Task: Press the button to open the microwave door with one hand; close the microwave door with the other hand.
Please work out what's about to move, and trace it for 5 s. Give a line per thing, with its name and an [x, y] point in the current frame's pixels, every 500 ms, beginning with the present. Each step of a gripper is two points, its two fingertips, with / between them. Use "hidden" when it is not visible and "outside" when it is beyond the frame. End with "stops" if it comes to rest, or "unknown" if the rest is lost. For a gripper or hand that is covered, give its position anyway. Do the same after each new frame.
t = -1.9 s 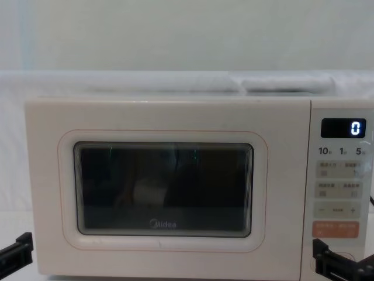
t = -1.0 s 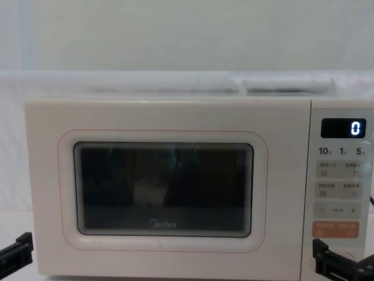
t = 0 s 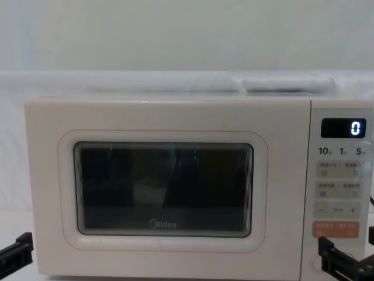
cream microwave door with window: [168, 189] [168, 189] [168, 189] [168, 189] [168, 189] [168, 189] [168, 189] [168, 189] [168, 189] [155, 193] [56, 196]
right gripper: [323, 244]/[372, 234] [339, 242]/[361, 238] [348, 246]/[358, 244] [352, 254]/[360, 252] [351, 262]/[358, 261] [341, 268]/[349, 267] [332, 267]/[340, 267] [327, 262]/[334, 262] [324, 260]/[331, 260] [326, 259]/[333, 259] [338, 263]/[345, 263]

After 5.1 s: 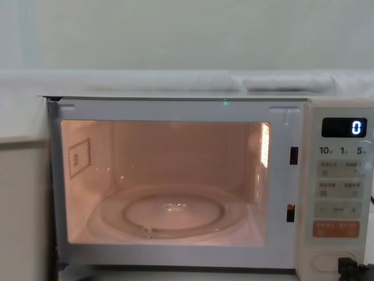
right gripper: [341, 264]/[349, 264] [367, 275]/[373, 275] [373, 261]/[373, 259] [363, 261]/[373, 259] [356, 261]/[373, 259] stops

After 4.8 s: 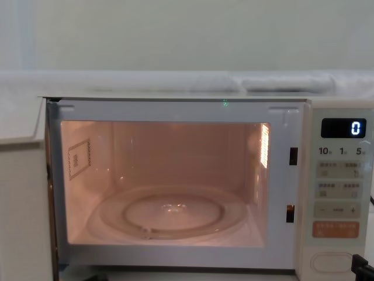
cream microwave door with window: [25, 195] [25, 195] [25, 195] [25, 195] [25, 195] [25, 195] [25, 195] [25, 195] [25, 195] [113, 194] [147, 194]
left gripper: outside outside outside outside outside outside outside outside outside [82, 142]/[74, 137] [102, 142]/[93, 137]

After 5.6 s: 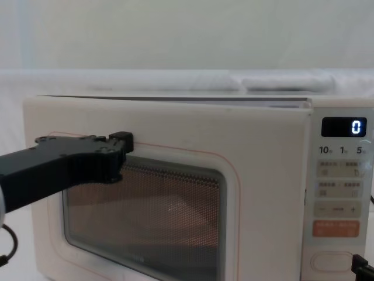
left gripper: [130, 142]/[122, 138] [148, 132]/[140, 128] [166, 127]/[158, 124] [177, 121]/[169, 118] [174, 126]/[166, 123] [174, 127]/[166, 124] [173, 127]/[165, 124] [164, 130]/[152, 127] [143, 137]/[120, 133] [121, 144]/[88, 140] [89, 175]/[37, 169]

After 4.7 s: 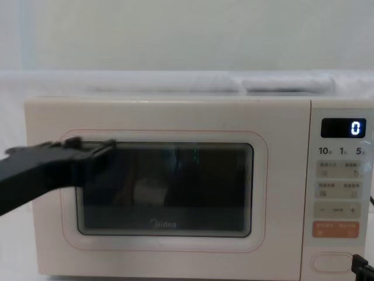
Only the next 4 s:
left gripper: [112, 147]/[75, 142] [74, 194]/[12, 187] [57, 237]/[0, 231] [58, 234]/[0, 227] stops

